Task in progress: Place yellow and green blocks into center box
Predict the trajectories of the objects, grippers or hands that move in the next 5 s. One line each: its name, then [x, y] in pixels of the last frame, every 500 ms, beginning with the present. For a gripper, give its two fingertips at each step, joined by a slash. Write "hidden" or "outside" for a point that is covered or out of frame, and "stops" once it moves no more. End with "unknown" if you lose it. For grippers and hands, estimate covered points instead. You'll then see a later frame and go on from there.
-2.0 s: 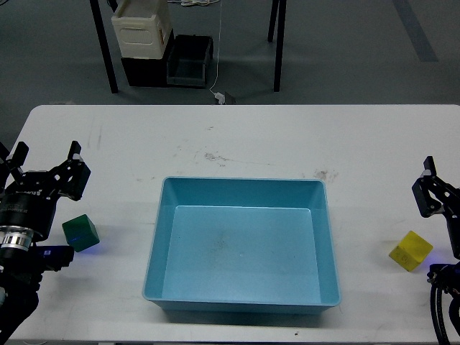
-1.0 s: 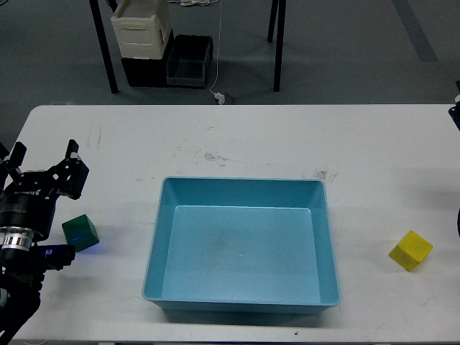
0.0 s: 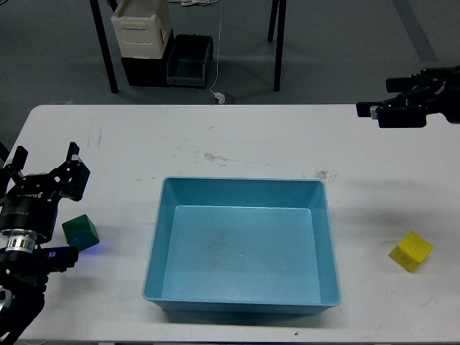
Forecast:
yellow block: [411, 251] [411, 251] [411, 251] [411, 251] [411, 251] [411, 250] [417, 236] [410, 161] [369, 158] [297, 194] [283, 225]
left gripper: [22, 148]/[73, 144] [22, 150]/[74, 146] [23, 152]/[75, 147] [26, 155]/[77, 150] [26, 158]/[76, 152] [26, 159]/[76, 153] [25, 156]/[76, 150] [18, 152]/[68, 145] [0, 144]/[63, 139] [0, 144]/[60, 140] [0, 134]/[54, 129]
right gripper: [358, 109]/[388, 86] [377, 169]/[404, 141] [397, 229]/[419, 196] [395, 261]/[414, 227] [399, 265]/[418, 232] [387, 263]/[405, 232] [390, 244]/[404, 220] [383, 169]/[396, 145] [344, 170]/[354, 142] [276, 210]/[279, 179] [260, 233]/[264, 196]

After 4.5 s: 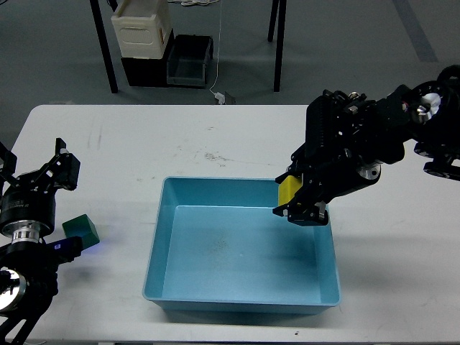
yellow block: [295, 195] [283, 225] [270, 256] [268, 260] stops
left gripper: [0, 144]/[60, 140] [0, 134]/[54, 129] [0, 124]/[48, 117] [0, 98]/[31, 93] [0, 75]/[7, 68] [21, 40]/[30, 50] [57, 30]/[72, 59] [91, 82]/[102, 86] [103, 164]/[129, 192] [76, 201]/[99, 231] [77, 209]/[97, 236]
right gripper: [275, 211]/[277, 180] [260, 234]/[264, 196] [245, 256]/[251, 213] [212, 177]/[231, 140] [195, 112]/[219, 82] outside outside outside outside outside outside

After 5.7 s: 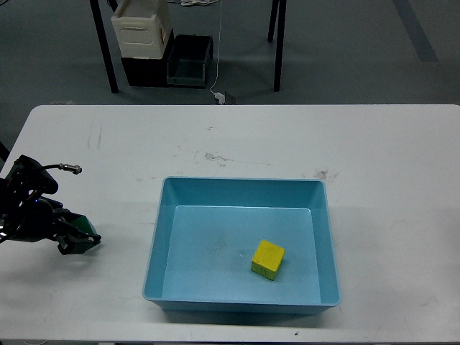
green block: [80, 233] [83, 208] [128, 153] [228, 172] [240, 226] [238, 245] [241, 252] stops
left gripper: [83, 217]/[99, 239] [77, 193]/[94, 211] [121, 137]/[140, 158] [226, 151]/[240, 181] [250, 200]/[255, 235] [252, 126]/[261, 142] [175, 37]/[203, 54] [33, 41]/[87, 76] [18, 112]/[79, 129] [39, 143]/[95, 153] [45, 153]/[99, 160]
right gripper: outside outside outside outside outside outside outside outside [450, 151]/[459, 156] [429, 162]/[459, 166] [408, 172]/[459, 177]

